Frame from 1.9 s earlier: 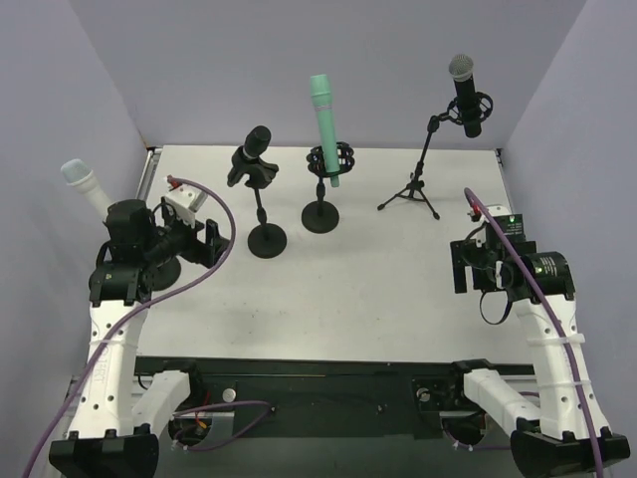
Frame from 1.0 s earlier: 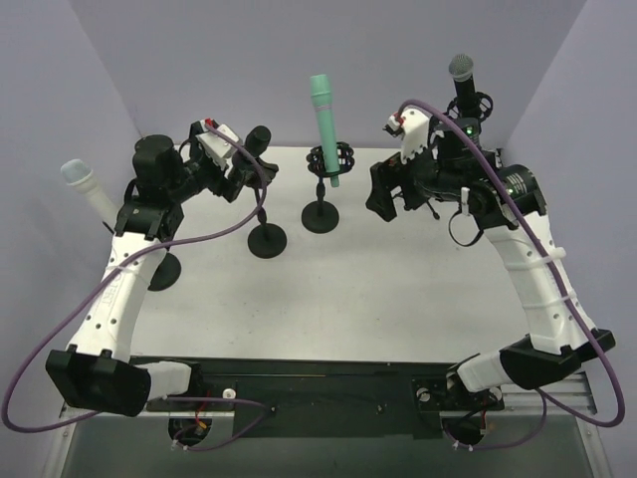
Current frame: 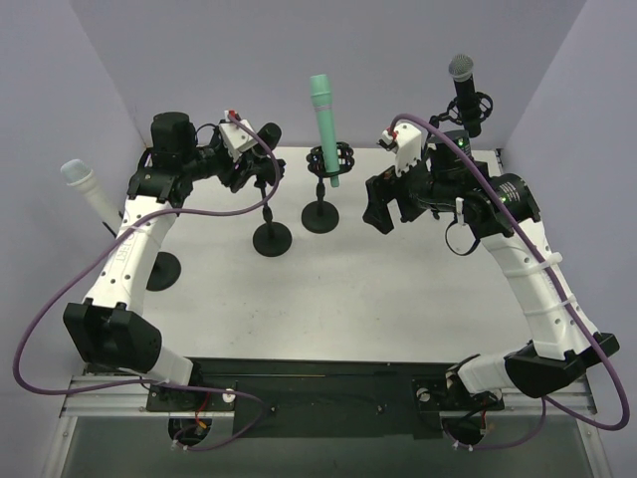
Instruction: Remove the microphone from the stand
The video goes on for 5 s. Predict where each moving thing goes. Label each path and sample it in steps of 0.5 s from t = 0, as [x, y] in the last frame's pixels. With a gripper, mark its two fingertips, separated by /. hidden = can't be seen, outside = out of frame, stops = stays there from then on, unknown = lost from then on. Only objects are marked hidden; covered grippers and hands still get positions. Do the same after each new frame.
black handheld microphone: [259, 148] [260, 153] [291, 189] [303, 201] [310, 207] stops
black round-base stand with clip: [267, 204] [271, 213] [297, 246] [306, 256] stops
robot's left gripper: [251, 151]/[261, 169] [250, 158]/[262, 174] [277, 185]/[287, 203] [306, 201]/[315, 222] [298, 203]/[312, 235] [319, 180]/[329, 216] [324, 193]/[329, 214] [318, 193]/[324, 213] stops
robot's right gripper: [364, 218]/[393, 195] [362, 215]/[391, 193] [362, 212]/[391, 188] [357, 221]/[379, 194] [355, 229]/[376, 201] [355, 243]/[379, 213] [330, 242]/[348, 210] [319, 247]/[333, 214] [314, 254]/[322, 222] [314, 244]/[318, 225] [310, 250]/[320, 213]

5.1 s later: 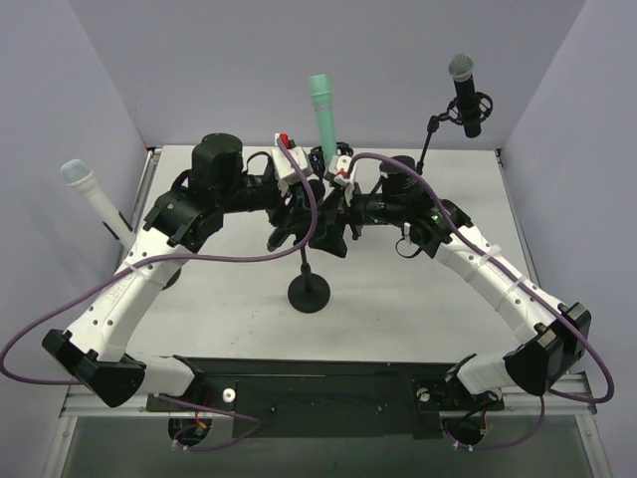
black handheld microphone: [309, 203] [309, 203] [307, 201] [302, 197] [297, 179] [287, 153] [272, 138] [266, 142] [271, 141] [276, 140] [406, 138]
robot's left gripper: [313, 191]/[321, 211] [313, 192]/[320, 211] [311, 191]/[318, 210] [309, 189]/[317, 208] [304, 178]/[313, 196] [291, 121]/[304, 145] [267, 100]/[285, 123] [267, 116]/[285, 130] [269, 111]/[284, 122] [266, 102]/[290, 121] [264, 103]/[289, 132]
robot's right gripper: [308, 245]/[319, 207] [309, 242]/[314, 222] [309, 243]/[314, 220] [307, 238]/[309, 229] [305, 237]/[310, 220] [308, 239]/[313, 220] [315, 236]/[330, 201] [285, 184]/[304, 150] [262, 179]/[280, 149] [269, 173]/[277, 159] [409, 154]/[424, 146]

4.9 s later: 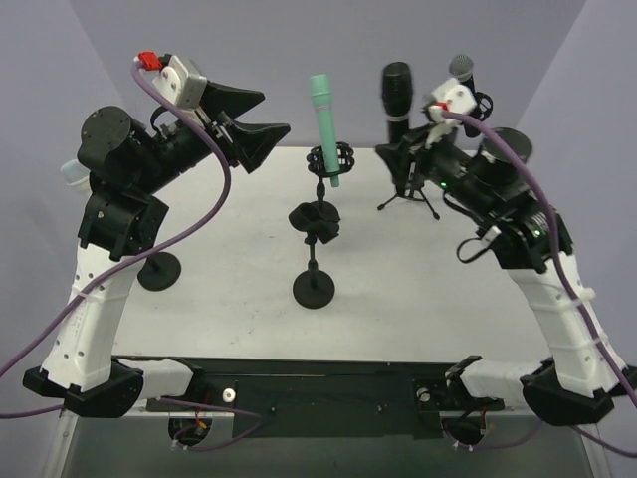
black handheld microphone: [398, 122] [463, 260] [465, 286] [476, 288] [480, 291] stops
robot's left gripper: [263, 95]/[288, 124] [269, 119]/[293, 144] [258, 112]/[284, 138] [234, 114]/[263, 142] [238, 119]/[267, 144] [246, 147]/[270, 176] [267, 189]/[283, 223] [272, 204]/[286, 237] [278, 220]/[294, 244] [258, 233]/[278, 252] [269, 244]/[285, 259]
robot's right gripper: [379, 145]/[393, 135] [455, 266]/[470, 264] [457, 288]/[470, 287] [478, 286]/[491, 284] [473, 304]/[485, 302] [466, 306]/[487, 302] [463, 305]/[487, 300] [454, 258]/[487, 249] [366, 241]/[386, 209] [318, 239]/[333, 207] [309, 232]/[316, 215]

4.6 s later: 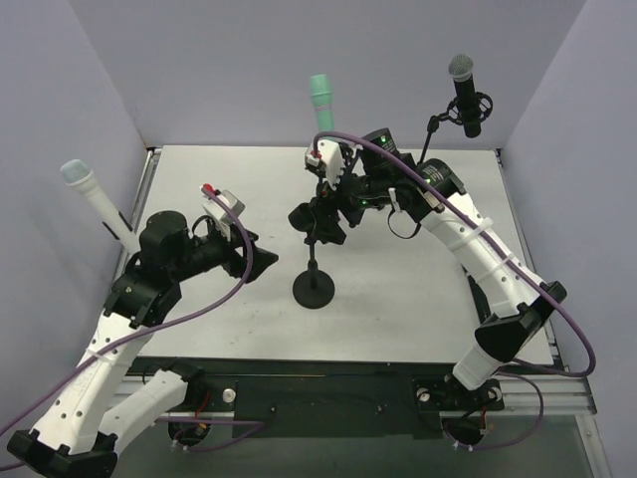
black round-base stand with clip: [314, 258] [320, 258] [327, 258] [328, 256] [320, 247] [318, 255] [317, 263] [317, 257] [320, 272] [321, 283] [321, 280]
robot's left gripper: [258, 236]/[277, 255] [276, 245]/[290, 260] [315, 259]/[325, 287] [327, 263]/[327, 264] [305, 248]/[311, 258] [304, 246]/[310, 272] [313, 268]/[314, 275] [306, 251]/[317, 276] [307, 246]/[311, 272] [313, 271]/[311, 290] [313, 286]/[307, 305]
robot's right gripper: [313, 236]/[328, 205] [312, 232]/[318, 218] [339, 243]/[345, 229] [345, 240]/[352, 226] [353, 231]/[364, 228] [353, 239]/[360, 230] [354, 243]/[361, 232] [354, 232]/[364, 230] [361, 262]/[365, 249] stops

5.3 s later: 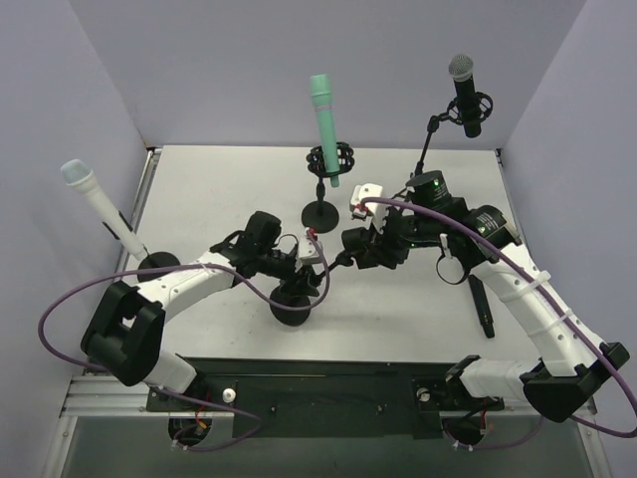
black round-base stand with clip: [322, 275] [327, 254] [349, 249] [360, 261] [346, 259] [342, 264] [342, 267] [342, 271] [286, 247] [247, 208] [237, 201]
robot's left gripper: [320, 285]/[320, 293] [312, 256]/[318, 269] [298, 242]/[313, 270] [298, 247]/[313, 271] [288, 242]/[305, 265] [284, 247]/[302, 271] [329, 215]/[337, 248] [348, 238]/[349, 256] [290, 220]/[301, 235] [228, 175]/[245, 179] [212, 160]/[242, 164]
robot's right gripper: [364, 256]/[368, 242] [366, 239]/[376, 236] [382, 232]/[391, 224] [398, 253]/[404, 239] [360, 244]/[364, 230] [354, 262]/[364, 228] [396, 263]/[416, 225] [413, 268]/[438, 235] [413, 264]/[439, 233] [410, 260]/[436, 230] [409, 257]/[436, 227]

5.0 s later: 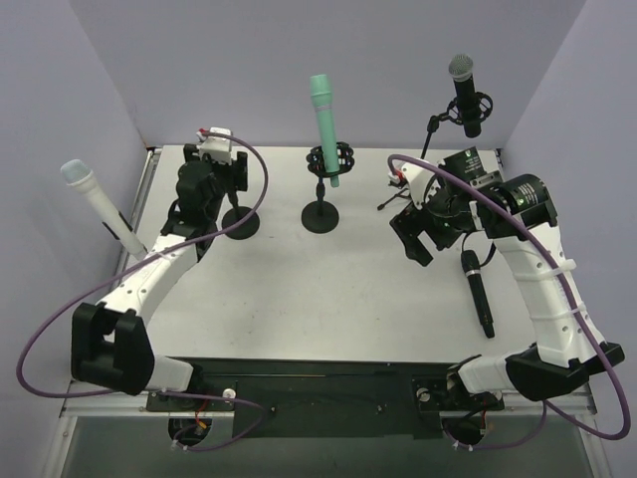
mint green microphone: [325, 128] [325, 128] [325, 128] [325, 128] [329, 125] [357, 108] [384, 91] [418, 141] [453, 270] [461, 293] [458, 292]
robot's left gripper: [211, 157]/[242, 162] [237, 140]/[267, 155] [306, 140]/[324, 157] [315, 132]/[332, 144] [320, 136]/[334, 147] [320, 137]/[334, 147] [323, 138]/[339, 150] [319, 77]/[341, 98] [296, 110]/[319, 134] [302, 127]/[322, 151] [300, 129]/[321, 153]
robot's right gripper: [409, 255]/[435, 226] [375, 203]/[405, 179] [326, 137]/[356, 127] [312, 129]/[340, 121] [316, 131]/[330, 127] [314, 129]/[323, 127] [323, 78]/[336, 75] [415, 151]/[430, 144] [450, 274]/[464, 268] [453, 289]/[465, 284] [449, 293]/[460, 288]

